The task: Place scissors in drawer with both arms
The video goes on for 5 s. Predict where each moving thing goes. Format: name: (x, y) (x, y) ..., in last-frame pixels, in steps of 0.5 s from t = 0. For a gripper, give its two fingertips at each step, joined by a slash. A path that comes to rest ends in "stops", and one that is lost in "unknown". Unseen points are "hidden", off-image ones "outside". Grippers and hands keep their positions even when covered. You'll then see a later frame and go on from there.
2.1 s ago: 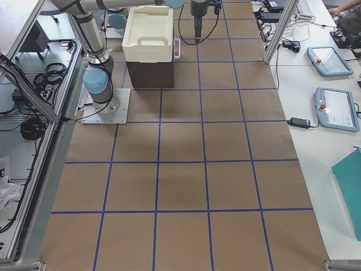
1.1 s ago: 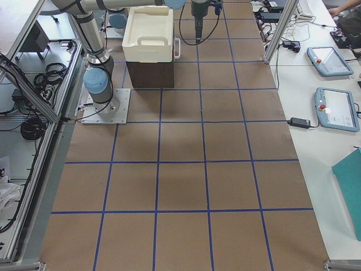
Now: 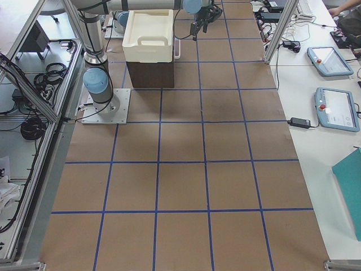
robot's left gripper: (198, 3)/(200, 9) outside/(205, 5) outside/(210, 5) (209, 0)/(211, 7) (210, 1)/(211, 7) (209, 3)/(211, 8) (209, 3)/(210, 8) (209, 5)/(210, 8) (209, 6)/(209, 8) (210, 3)/(210, 5) (211, 0)/(211, 2)
robot's right gripper: (204, 33)/(195, 41) (201, 38)/(189, 42) (197, 42)/(185, 43) (192, 46)/(180, 45) (190, 48)/(177, 46) (188, 50)/(176, 48) (188, 52)/(176, 49) (188, 53)/(176, 51) (189, 54)/(177, 51) (193, 53)/(181, 52) (196, 52)/(184, 52)

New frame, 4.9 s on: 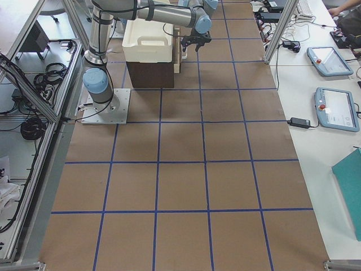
wooden drawer with white handle: (166, 50) (170, 50) (174, 50) (177, 50) (181, 50) (184, 50) (186, 51) (188, 51) stops
robot's left gripper: (211, 1)/(211, 2) outside outside (216, 2)/(213, 4) (214, 5)/(210, 6) (213, 8)/(208, 9) (209, 10)/(204, 10) (206, 10)/(202, 10) (206, 11)/(201, 11) (205, 13)/(200, 13) (202, 19)/(197, 19)
robot's right gripper: (195, 52)/(184, 52) (199, 51)/(187, 52) (202, 51)/(191, 52) (206, 50)/(195, 51) (209, 49)/(198, 52) (212, 49)/(201, 52) (214, 49)/(203, 52) (215, 48)/(205, 52) (217, 50)/(207, 53) (218, 51)/(207, 54) (218, 42)/(208, 47)

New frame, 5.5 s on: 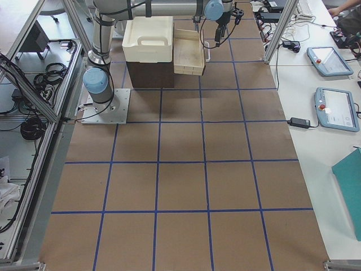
orange-handled scissors: hidden hidden (189, 42) (187, 47) (186, 49) stops
robot's left gripper: (199, 23)/(194, 23) (197, 33)/(192, 33) (191, 43)/(187, 43) (189, 48)/(184, 48) (188, 49)/(183, 49) (192, 47)/(180, 46) (195, 41)/(182, 41) (204, 15)/(192, 19) outside outside outside
robot's right gripper: (222, 38)/(217, 47) (217, 34)/(219, 44) (212, 32)/(215, 41) (211, 32)/(214, 43) (208, 31)/(211, 42) (206, 29)/(209, 40) (204, 31)/(207, 42) stops

